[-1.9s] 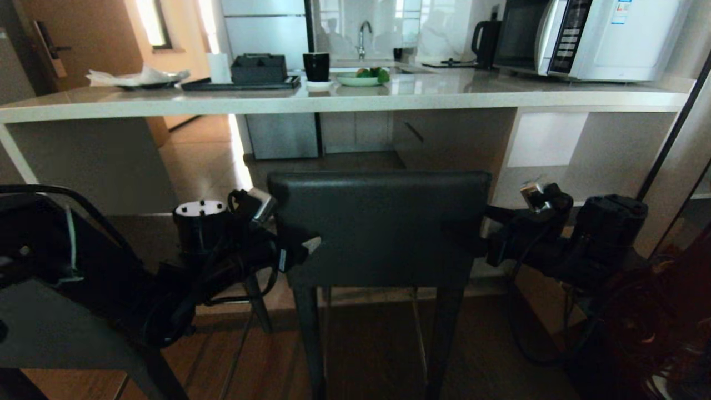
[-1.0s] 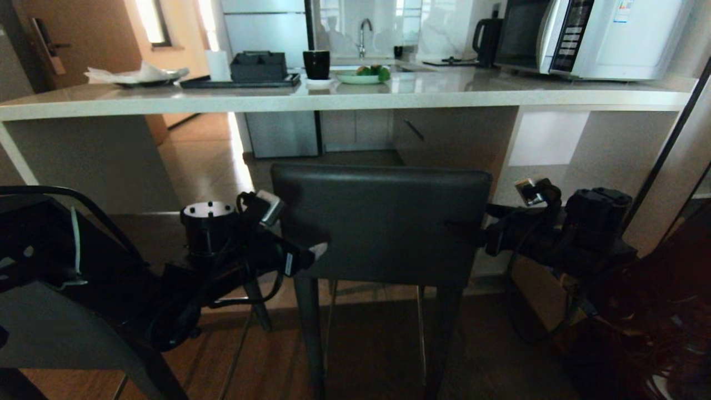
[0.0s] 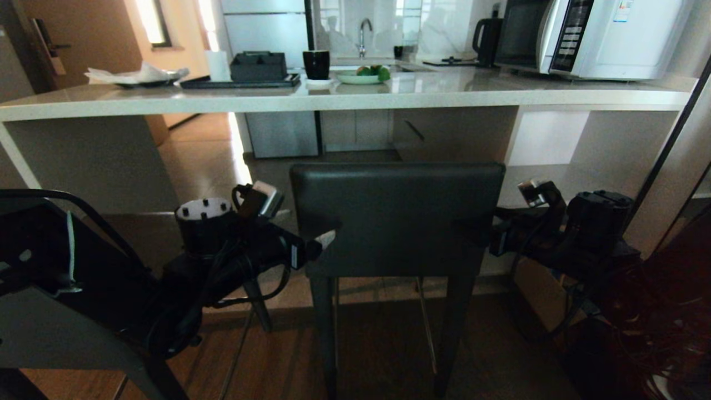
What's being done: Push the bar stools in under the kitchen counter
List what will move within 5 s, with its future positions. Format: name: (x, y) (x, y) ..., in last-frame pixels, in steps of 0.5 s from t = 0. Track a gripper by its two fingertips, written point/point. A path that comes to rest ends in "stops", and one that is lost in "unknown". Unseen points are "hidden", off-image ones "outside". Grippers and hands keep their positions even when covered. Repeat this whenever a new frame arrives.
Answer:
robot's left gripper: (291, 206)/(335, 225) (273, 220)/(318, 238) (265, 224)/(312, 241) (255, 215)/(304, 232) (256, 214)/(299, 231) (273, 226)/(275, 227) (251, 251)/(253, 251) (165, 243)/(168, 244) outside outside outside
robot's right gripper: (456, 219)/(489, 204) (467, 211)/(504, 199) (477, 217)/(516, 202) (504, 224)/(538, 212) (531, 220)/(532, 219) (540, 230)/(541, 229) (571, 265)/(572, 265) (633, 243)/(635, 243) outside outside outside

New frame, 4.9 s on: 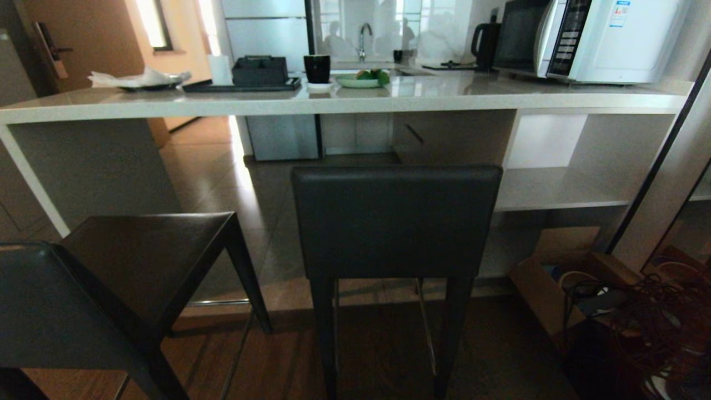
dark leather bar stool: (396, 247) (396, 247) (397, 256) (405, 276) stops
dark leather bar stool: (111, 309) (111, 309) (106, 314) (95, 323) stops
robot's left gripper: outside outside outside outside outside outside (137, 263)/(139, 263) (259, 240)/(260, 241) (304, 266)/(305, 267) (303, 258)/(304, 259) (262, 252)/(263, 253)
robot's right gripper: outside outside outside outside outside outside (676, 285)/(677, 285) (574, 258)/(575, 258) (533, 266)/(534, 266) (509, 249)/(510, 249) (559, 252)/(560, 252)

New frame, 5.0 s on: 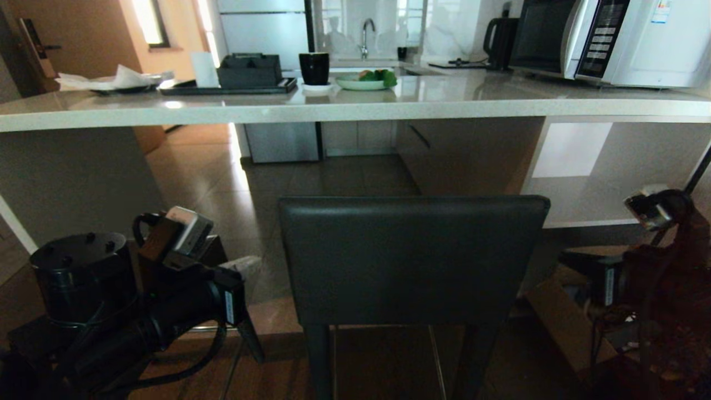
dark leather bar stool: (93, 324) (93, 324) (93, 324) (93, 324) (84, 333) (75, 336) (70, 338) stops
robot's left gripper: (262, 252)/(263, 253) (275, 220)/(277, 221) (298, 221)/(299, 221) (300, 224)/(301, 224) (301, 225)/(303, 225) (301, 224)/(303, 225) (303, 225)/(304, 225) (316, 226)/(317, 226) (341, 224)/(343, 225) (322, 222)/(323, 222) (298, 228)/(300, 229)
robot's right gripper: (559, 252)/(560, 252) (542, 224)/(543, 224) (510, 222)/(511, 222) (494, 218)/(495, 218) (493, 219)/(494, 219) (494, 219)/(495, 219) (495, 218)/(496, 217) (496, 219)/(497, 219) (504, 214)/(505, 214) (510, 213)/(511, 213) (527, 216)/(528, 216)

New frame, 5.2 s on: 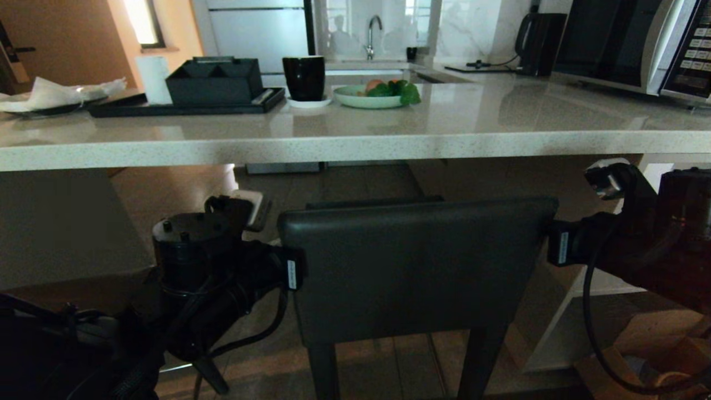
dark leather bar stool: (412, 286) (416, 273) stops
dark leather bar stool: (69, 338) (69, 338) (69, 338) (69, 338) (65, 338) (55, 338) (44, 339) (38, 337) stops
robot's left gripper: (298, 231)/(300, 231) (316, 216)/(318, 216) (277, 220)/(278, 220) (199, 200)/(202, 200) outside outside outside outside outside outside outside
robot's right gripper: (532, 218)/(533, 218) (533, 222)/(534, 221) (545, 217)/(546, 217) (604, 221)/(605, 221) outside outside outside outside outside outside outside

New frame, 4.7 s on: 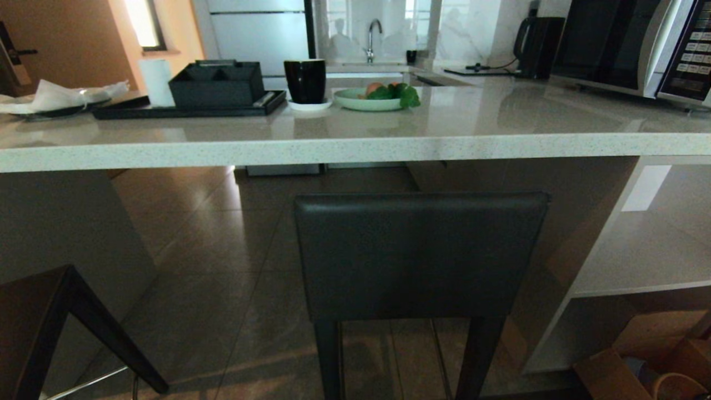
dark leather bar stool: (416, 273) (412, 266) (408, 259) (396, 233) (389, 212) (389, 211) (402, 211) (438, 210) (472, 211) (485, 208) (480, 202)
dark leather bar stool: (38, 336) (41, 332) (43, 328) (60, 320) (71, 298) (73, 297) (80, 297) (100, 301) (123, 308) (138, 307) (142, 297)

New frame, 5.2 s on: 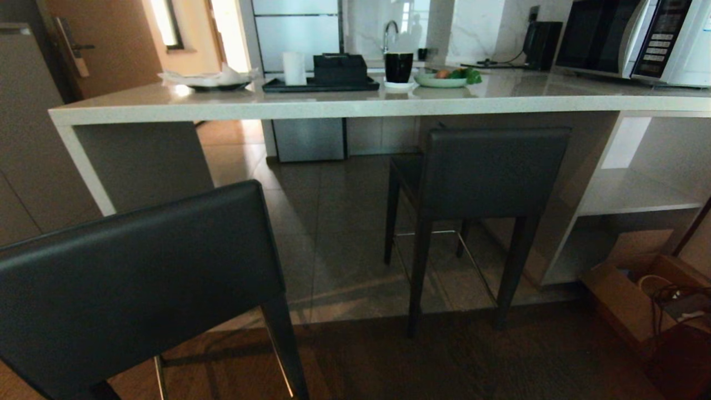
dark leather bar stool: (478, 200) (478, 200) (476, 197) (467, 188) (478, 188) (503, 188) (516, 188) stops
dark leather bar stool: (143, 292) (143, 292) (148, 287) (170, 269) (189, 270) (238, 268) (267, 266) stops
robot's left gripper: outside outside outside outside outside outside outside outside (11, 267)/(14, 267) (48, 262)/(51, 262) (95, 262)/(98, 261)
robot's right gripper: outside outside outside outside outside outside outside outside (580, 186)/(581, 186) (434, 148)/(435, 148) (385, 165)/(386, 164)

